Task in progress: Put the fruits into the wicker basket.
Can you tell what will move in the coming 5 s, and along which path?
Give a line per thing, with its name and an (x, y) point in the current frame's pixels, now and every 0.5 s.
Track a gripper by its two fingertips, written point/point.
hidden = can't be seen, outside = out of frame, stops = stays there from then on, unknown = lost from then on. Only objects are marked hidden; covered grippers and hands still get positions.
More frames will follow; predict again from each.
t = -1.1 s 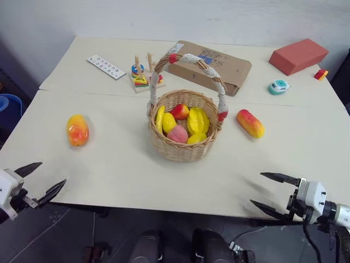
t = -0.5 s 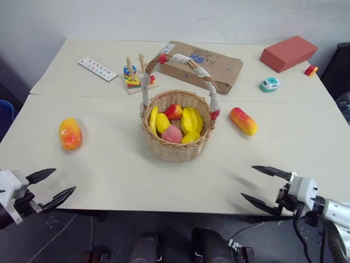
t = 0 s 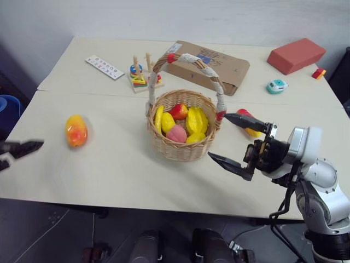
plump yellow-orange mango: (76, 130) (101, 124) (134, 116) (166, 110) (181, 115) (187, 119) (186, 118) stops
slender red-yellow mango: (249, 123) (249, 123) (249, 122) (248, 121) (244, 120) (241, 120) (241, 118) (236, 119) (211, 123) (185, 127) (169, 130)
wicker basket with handle: (184, 118) (184, 117) (185, 117) (184, 117) (180, 117) (177, 117) (176, 115) (176, 115) (177, 115) (177, 115) (179, 114)
left gripper: (44, 142)/(11, 163) (84, 123)/(84, 131) (124, 115)/(130, 129) (160, 107)/(172, 125) (137, 100)/(149, 122) (97, 95)/(106, 124) (107, 99)/(112, 127) (106, 103)/(113, 131) stops
right gripper: (223, 115)/(207, 152) (223, 117)/(207, 154) (229, 126)/(213, 159) (236, 134)/(218, 163) (274, 150)/(251, 171) (307, 156)/(282, 169) (255, 107)/(241, 118) (244, 117)/(230, 126) (218, 113)/(204, 125) (192, 109)/(178, 124) (187, 117)/(178, 139)

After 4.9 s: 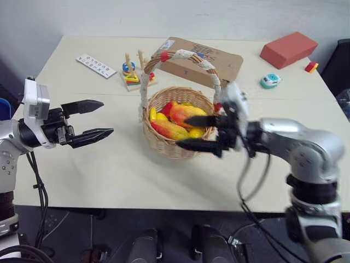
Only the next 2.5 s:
plump yellow-orange mango: (189, 116) (186, 116) (211, 113) (267, 105) (283, 110) (299, 116)
slender red-yellow mango: (170, 130) (167, 130) (189, 122) (241, 101) (258, 102) (276, 103)
wicker basket with handle: (180, 114) (177, 114) (204, 108) (266, 92) (281, 99) (295, 106)
left gripper: (104, 104)/(114, 129) (109, 102)/(119, 129) (116, 101)/(125, 128) (127, 101)/(133, 128) (125, 130)/(133, 155) (123, 158)/(132, 182)
right gripper: (184, 121)/(175, 143) (198, 102)/(192, 121) (226, 98)/(223, 109) (293, 95)/(289, 99) (302, 131)/(292, 144) (312, 167)/(295, 190)

